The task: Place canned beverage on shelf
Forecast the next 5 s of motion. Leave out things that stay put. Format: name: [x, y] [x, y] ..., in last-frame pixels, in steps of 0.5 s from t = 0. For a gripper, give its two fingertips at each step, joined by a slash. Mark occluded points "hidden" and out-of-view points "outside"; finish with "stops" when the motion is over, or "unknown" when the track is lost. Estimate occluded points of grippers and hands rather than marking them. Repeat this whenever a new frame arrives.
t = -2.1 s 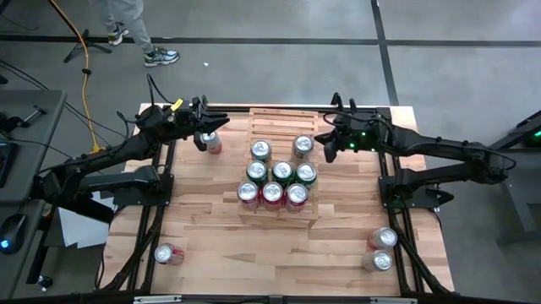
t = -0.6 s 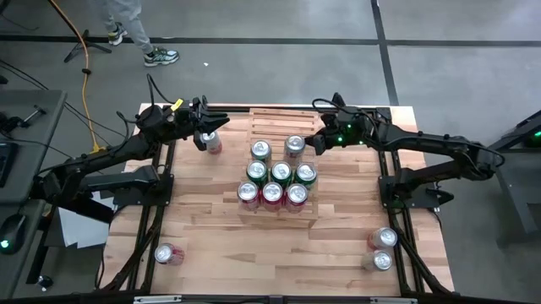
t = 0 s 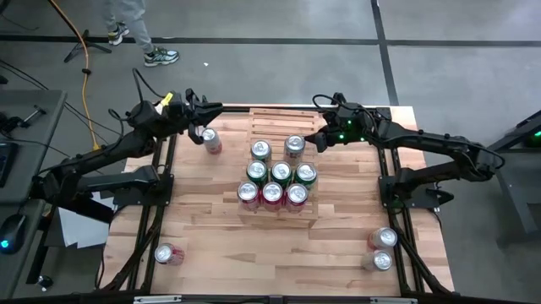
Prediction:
silver gray can: [293, 149] [292, 149] [285, 149] stops
robot's right gripper: [304, 139]/[304, 139] [302, 149]/[302, 149] [298, 152]/[298, 152] [291, 138]/[291, 138] [279, 129]/[279, 129] [275, 129]/[275, 129] [275, 138]/[275, 138] [279, 144]/[279, 144] [281, 142]/[281, 142] [282, 139]/[282, 139] [282, 148]/[282, 148]

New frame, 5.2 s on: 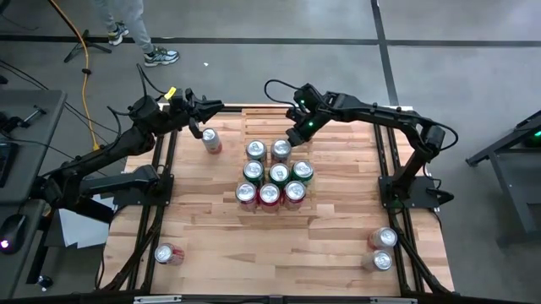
robot's left gripper: [222, 103]/[222, 103] [222, 103]/[222, 103] [222, 103]/[222, 103] [222, 103]/[222, 103] [222, 103]/[222, 103] [222, 103]/[222, 103] [227, 113]/[227, 113] [227, 116]/[227, 116] [226, 109]/[227, 112] [225, 106]/[229, 116] [219, 100]/[226, 111]
robot's right gripper: [283, 149]/[283, 149] [284, 152]/[284, 152] [284, 149]/[284, 149] [285, 150]/[285, 150] [284, 152]/[284, 152] [297, 128]/[297, 128] [328, 128]/[328, 128] [338, 120]/[338, 120] [335, 121]/[335, 121] [332, 122]/[332, 122] [328, 123]/[328, 123]

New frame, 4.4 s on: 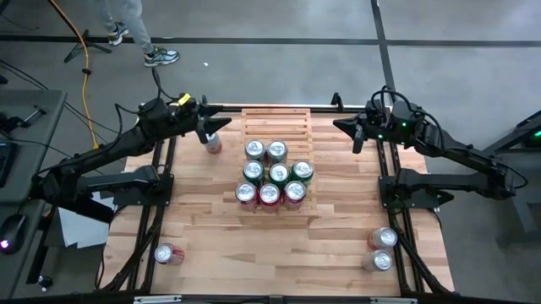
robot's left gripper: [225, 108]/[229, 117] [221, 100]/[228, 112] [217, 101]/[225, 113] [217, 102]/[225, 113] [212, 99]/[222, 110] [196, 117]/[211, 121] [202, 131]/[216, 134] [199, 133]/[215, 133] [203, 138]/[218, 135] [207, 143]/[221, 139] [208, 140]/[222, 135]

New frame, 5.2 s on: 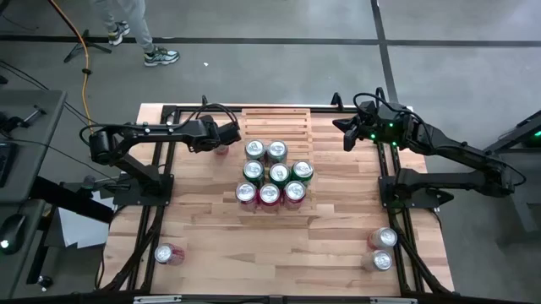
silver and red can: [219, 143] [212, 139] [228, 125] [245, 111] [251, 107] [251, 110] stops
robot's left gripper: [209, 139]/[221, 135] [204, 133]/[214, 132] [203, 99]/[213, 103] [248, 91]/[250, 102] [254, 100]/[255, 110] [254, 100]/[256, 111] [254, 99]/[256, 111] [249, 82]/[252, 96] [226, 92]/[227, 101] [221, 120]/[221, 120] [219, 127]/[219, 128]

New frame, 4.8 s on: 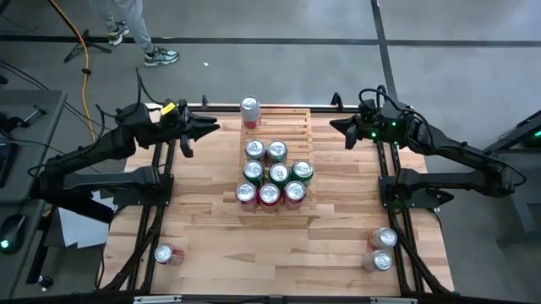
silver and red can: [382, 239] [382, 239] [382, 239] [382, 239] [382, 239] [382, 239] [383, 239] [385, 239] [385, 240] [365, 202] [345, 143]
robot's left gripper: [218, 121]/[218, 122] [220, 127]/[220, 127] [220, 126]/[220, 127] [220, 126]/[220, 127] [220, 126]/[220, 127] [220, 126]/[220, 127] [220, 126]/[220, 127] [220, 126]/[220, 127] [219, 122]/[220, 128] [216, 109]/[217, 123] [216, 97]/[217, 113]
robot's right gripper: [329, 122]/[329, 122] [331, 119]/[331, 119] [327, 133]/[332, 123] [352, 174]/[363, 167] [374, 229]/[396, 224] [378, 241]/[402, 239] [377, 239]/[401, 235] [382, 238]/[398, 235] [381, 240]/[397, 237] [370, 202]/[384, 201] [349, 149]/[361, 146]

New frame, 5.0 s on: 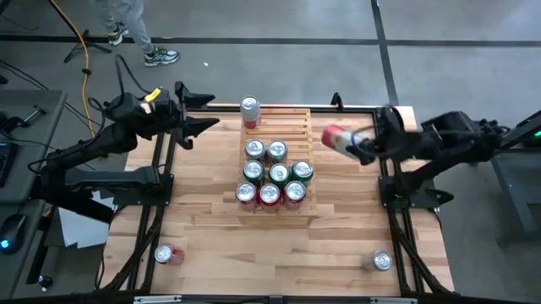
silver and red can: [345, 143] [309, 128] [279, 116] [272, 114] [269, 111] [270, 111] [257, 98] [243, 85] [236, 76] [251, 82] [266, 88]
robot's left gripper: [216, 97]/[217, 113] [240, 101]/[241, 115] [255, 105]/[257, 121] [266, 109]/[266, 126] [265, 104]/[264, 122] [264, 101]/[264, 117] [250, 84]/[252, 99] [236, 81]/[234, 92] [238, 78]/[230, 81] [263, 86]/[254, 88] [266, 88]/[258, 91]
robot's right gripper: [349, 149]/[361, 146] [317, 131]/[327, 119] [287, 123]/[293, 108] [280, 126]/[283, 110] [273, 123]/[276, 106] [268, 124]/[271, 104] [284, 110]/[289, 91] [292, 117]/[297, 97] [257, 97]/[258, 76] [256, 89]/[256, 71] [259, 87]/[258, 72]

